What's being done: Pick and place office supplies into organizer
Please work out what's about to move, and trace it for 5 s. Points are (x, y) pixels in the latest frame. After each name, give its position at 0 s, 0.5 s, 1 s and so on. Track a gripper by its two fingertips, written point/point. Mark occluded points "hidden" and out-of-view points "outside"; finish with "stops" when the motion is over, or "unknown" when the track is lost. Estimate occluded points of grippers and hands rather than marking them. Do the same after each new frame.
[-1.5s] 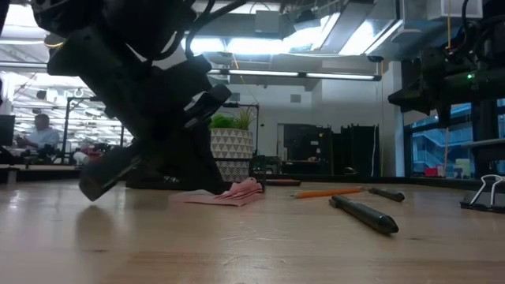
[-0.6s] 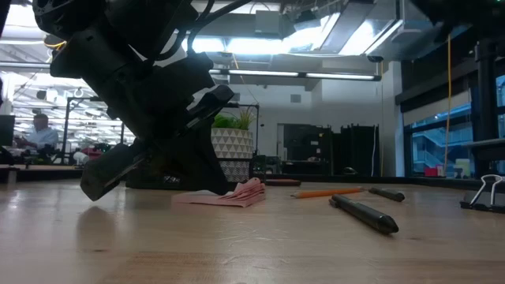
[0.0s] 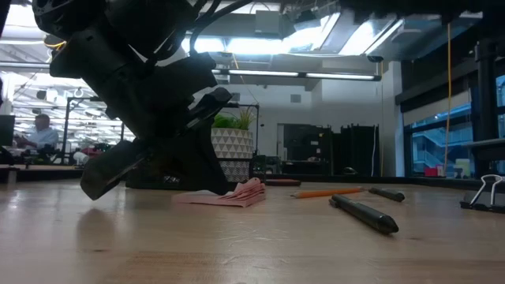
robot's right gripper: outside (308, 70)/(305, 70) (299, 95)/(296, 94) (298, 114)/(285, 109) (295, 123)/(283, 115) (272, 181)/(257, 163) (268, 182)/(250, 162) (268, 183)/(250, 163) (267, 185)/(248, 166) (268, 202)/(248, 183) (266, 204)/(255, 195)

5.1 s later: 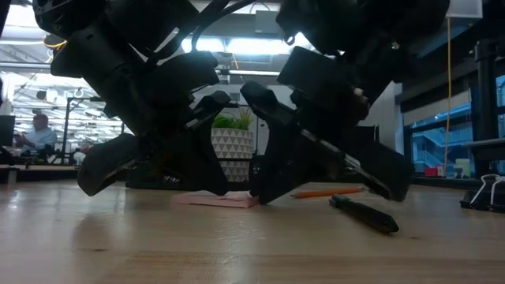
pink sticky note pad: (221, 198) (223, 197) (225, 195) (226, 195) (227, 194) (232, 191) (235, 188) (239, 186) (242, 187) (246, 188) (249, 186)
robot's left gripper: (225, 195)/(225, 195) (225, 195)/(225, 195) (229, 158)/(229, 158) (182, 188)/(175, 195) (195, 188)/(182, 200) (208, 193)/(195, 206) (223, 187)/(211, 201) (214, 191)/(198, 208) (227, 173)/(213, 195) (229, 166)/(220, 183) (226, 174)/(223, 179)
robot's right gripper: (263, 204)/(257, 197) (262, 203)/(261, 203) (267, 208)/(266, 207) stops

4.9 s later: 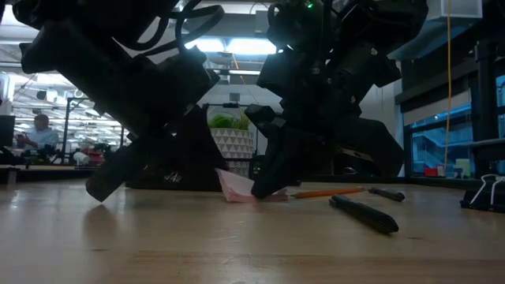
pink sticky note pad: (249, 189) (251, 176) (254, 163) (249, 149) (243, 136) (237, 128) (236, 140) (235, 151) (235, 161) stops
robot's left gripper: (227, 172)/(222, 180) (224, 176)/(223, 176) (225, 166)/(225, 167) (229, 102)/(229, 102) (222, 121)/(222, 121) (224, 122)/(224, 122) (227, 142)/(227, 142) (221, 149)/(221, 150) (219, 159)/(220, 160) (221, 162)/(221, 167) (221, 156)/(223, 163)
robot's right gripper: (268, 209)/(268, 209) (265, 204)/(260, 201) (301, 154)/(283, 152) (327, 113)/(319, 116) (338, 96)/(331, 104) (339, 99)/(332, 107) stops

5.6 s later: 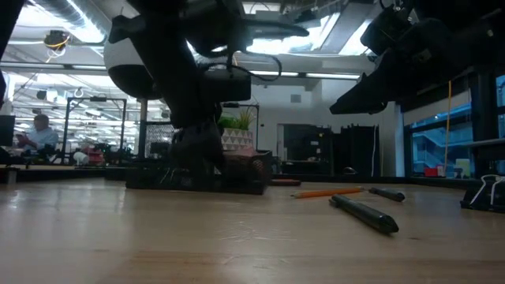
pink sticky note pad: (240, 162) (235, 185) (235, 185) (235, 185) (235, 185) (238, 185) (246, 185) stops
robot's left gripper: (222, 157)/(222, 165) (224, 149)/(224, 154) (199, 104)/(197, 104) (150, 125)/(150, 125) (117, 150)/(119, 152) (125, 173)/(127, 175) (129, 175)/(129, 176) (123, 170)/(119, 169) (126, 169)/(122, 168) stops
robot's right gripper: (341, 102)/(333, 109) (341, 102)/(333, 109) (341, 103)/(333, 108) (338, 95)/(330, 101) (336, 91)/(328, 98) (336, 90)/(328, 97) (340, 100)/(331, 105) (343, 111)/(334, 113) (361, 82)/(340, 86) (359, 156)/(328, 148) (363, 187)/(325, 179)

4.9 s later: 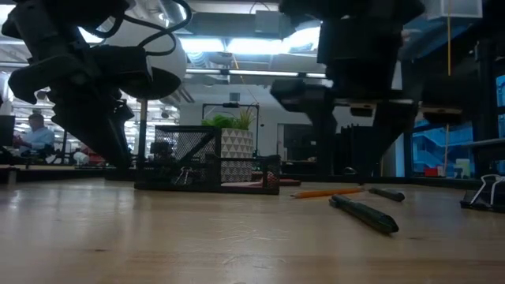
black stylus pen: (365, 214) (365, 214) (361, 214) (306, 209) (275, 205) (274, 205) (264, 185) (247, 153) (231, 122) (224, 111) (215, 120)
robot's left gripper: (128, 168)/(123, 167) (128, 168)/(123, 167) (128, 168)/(123, 167) (128, 168)/(123, 167) (128, 168)/(123, 167) (128, 168)/(124, 167) (128, 168)/(124, 167) (127, 168)/(123, 168) (123, 170)/(119, 169) (105, 175)/(99, 172) (102, 176)/(95, 173)
robot's right gripper: (364, 181)/(327, 174) (365, 205)/(327, 198) (360, 207)/(338, 203) (339, 205)/(327, 202) (327, 203)/(317, 200) (325, 202)/(315, 200) (318, 200)/(309, 197) (289, 149)/(285, 147) (271, 125)/(269, 123) (243, 88)/(241, 85) (243, 108)/(240, 105)

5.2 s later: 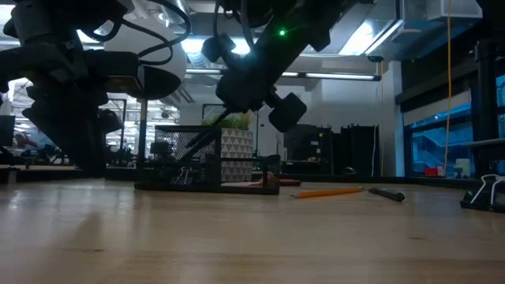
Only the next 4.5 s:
black stylus pen: (211, 127) (208, 134) (205, 141) (203, 148) stops
robot's left gripper: (100, 177)/(94, 174) (102, 177)/(94, 174) (102, 176)/(95, 174) (102, 176)/(95, 174) (102, 176)/(95, 174) (134, 166)/(133, 165) stops
robot's right gripper: (235, 108)/(232, 105) (229, 123)/(226, 121) (223, 120)/(220, 118) (228, 120)/(219, 110) (270, 103)/(262, 92) (343, 118)/(332, 115) (373, 154)/(365, 152) (371, 155)/(367, 154) (377, 156)/(364, 153) (379, 158)/(364, 154)

